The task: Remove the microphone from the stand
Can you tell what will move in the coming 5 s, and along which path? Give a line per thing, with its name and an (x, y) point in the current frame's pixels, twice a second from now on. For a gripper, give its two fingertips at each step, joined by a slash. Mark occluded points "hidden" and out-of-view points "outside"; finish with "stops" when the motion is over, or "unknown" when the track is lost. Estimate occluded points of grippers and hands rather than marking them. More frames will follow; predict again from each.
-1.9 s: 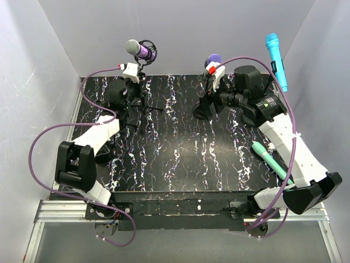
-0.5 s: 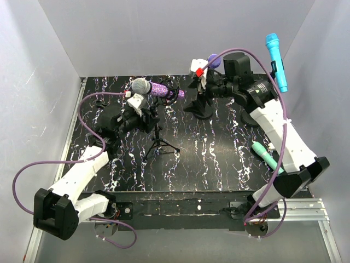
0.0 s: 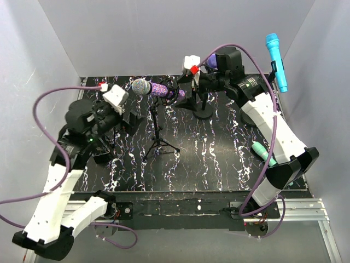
glittery purple microphone with silver head: (156, 89) (156, 89) (156, 88) (153, 87) (137, 78) (114, 49) (113, 65) (125, 79) (125, 81) (125, 82) (128, 71)
robot's left gripper: (126, 101)/(145, 115) (139, 80)/(156, 97) (149, 81)/(157, 91) (145, 77)/(153, 87) (128, 75)/(137, 87) (98, 33)/(113, 45) (96, 56)/(111, 66) (112, 71)/(124, 79) (113, 75)/(125, 84) (113, 75)/(125, 84) (105, 66)/(129, 85)
robot's right gripper: (174, 104)/(176, 83) (164, 96)/(167, 73) (156, 98)/(160, 77) (155, 96)/(159, 78) (154, 96)/(158, 77) (156, 98)/(160, 78) (157, 99)/(161, 77) (135, 98)/(137, 71) (121, 93)/(125, 69) (119, 91)/(120, 75) (120, 79)/(122, 67)

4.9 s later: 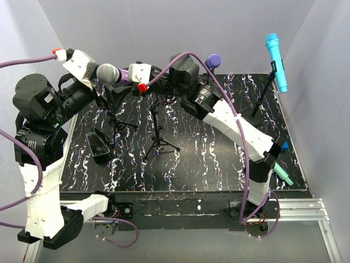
glittery purple microphone with silver head: (123, 76) (158, 42) (221, 73) (249, 156) (248, 164) (247, 169) (250, 168) (255, 164) (258, 162) stops
robot's left gripper: (107, 67)/(130, 85) (94, 67)/(121, 80) (115, 70)/(138, 79) (105, 69)/(129, 75) (106, 70)/(129, 77) (106, 71)/(130, 78) (114, 72)/(136, 81) (120, 76)/(140, 87) (129, 91)/(144, 108) (143, 99)/(152, 110) (155, 105)/(159, 110)
robot's right gripper: (119, 82)/(121, 70) (133, 51)/(139, 39) (222, 81)/(231, 72) (244, 160)/(251, 154) (242, 169)/(248, 163) (242, 172)/(248, 166) (247, 170)/(252, 165) (251, 167)/(256, 162) (247, 159)/(257, 150) (235, 147)/(246, 140) (220, 144)/(228, 136)

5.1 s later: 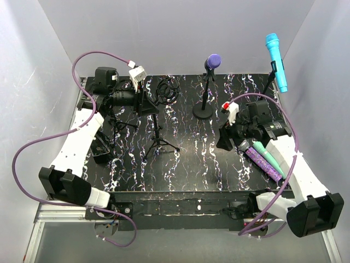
black tripod stand with shock mount: (161, 117) (168, 119) (174, 123) (172, 127) (173, 129) (173, 131) (172, 131) (172, 125) (175, 131) (176, 136) (178, 138)
robot's left gripper: (156, 106)/(159, 110) (165, 106)/(167, 112) (169, 114)/(169, 122) (166, 125)/(165, 134) (165, 127)/(164, 136) (164, 130)/(163, 139) (163, 133)/(162, 142) (162, 121)/(163, 129) (162, 119)/(162, 120) (164, 122)/(165, 128) (167, 116)/(170, 131)
robot's right gripper: (217, 145)/(225, 137) (198, 138)/(204, 130) (186, 138)/(189, 132) (174, 134)/(177, 132) (168, 134)/(171, 134) (166, 132)/(168, 134) (166, 134)/(166, 134) (170, 131)/(170, 131) (182, 148)/(182, 146) stops

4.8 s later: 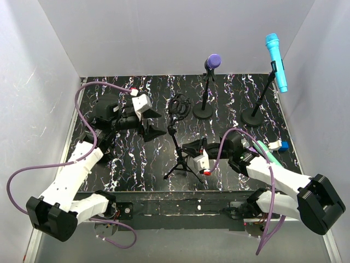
black tripod stand with shock mount: (178, 138) (178, 138) (177, 141) (177, 141) (179, 141) (179, 142) (179, 142) (178, 142) (178, 142) (175, 130) (166, 111)
robot's left gripper: (162, 116)/(167, 131) (171, 114)/(173, 126) (170, 126)/(173, 136) (173, 138)/(175, 146) (179, 138)/(180, 143) (179, 139)/(180, 144) (178, 140)/(180, 145) (178, 140)/(179, 145) (177, 139)/(179, 144) (175, 132)/(177, 137) (168, 105)/(171, 111)
robot's right gripper: (183, 149)/(183, 146) (182, 147)/(182, 145) (181, 146)/(181, 144) (179, 145)/(179, 143) (181, 145)/(181, 143) (187, 163)/(187, 153) (185, 152)/(188, 144) (180, 149)/(183, 142) (183, 144)/(188, 138) (202, 147)/(207, 141) (209, 145)/(214, 139)

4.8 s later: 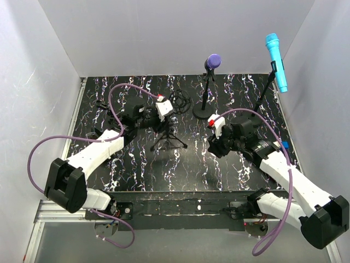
black tripod stand with shock mount: (172, 120) (159, 100) (155, 97) (154, 96) stops
plain purple microphone: (213, 62) (213, 62) (213, 62) (213, 62) (213, 62) (213, 62) (213, 62) (215, 61) (211, 58) (206, 66) (204, 76)
black round-base microphone stand: (205, 97) (205, 97) (205, 97) (205, 97) (205, 97) (205, 97) (205, 97) (205, 97) (201, 94) (197, 102) (197, 112)
robot's left gripper: (170, 117)/(173, 123) (158, 95)/(162, 99) (142, 82)/(158, 92) (128, 77)/(148, 84) (149, 92)/(165, 103) (178, 83)/(191, 97) (194, 71)/(208, 81) (202, 71)/(221, 77) (204, 73)/(215, 76) (194, 77)/(201, 84) (200, 91)/(203, 99)
robot's right gripper: (208, 149)/(213, 143) (210, 145)/(215, 139) (211, 146)/(218, 138) (214, 132)/(229, 123) (214, 93)/(231, 86) (210, 84)/(225, 74) (206, 88)/(219, 78) (220, 97)/(236, 86) (226, 109)/(243, 101) (223, 109)/(238, 99) (206, 82)/(217, 66)

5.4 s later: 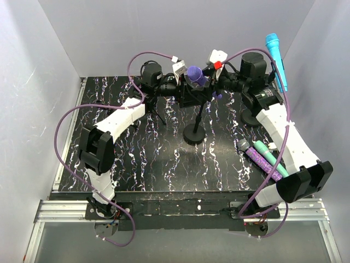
plain purple microphone: (203, 81) (202, 82) (205, 84) (208, 85) (210, 87) stops
robot's left gripper: (199, 95)/(201, 102) (190, 89)/(197, 103) (195, 90)/(201, 108) (200, 96)/(203, 105) (203, 96)/(205, 106) (204, 97)/(208, 110) (205, 103)/(208, 111) (205, 99)/(208, 109) (206, 98)/(209, 107) (206, 99)/(208, 107) (205, 96)/(208, 106)
robot's right gripper: (192, 89)/(198, 73) (195, 81)/(198, 74) (197, 82)/(201, 75) (201, 83)/(205, 76) (200, 88)/(206, 80) (200, 89)/(204, 83) stops

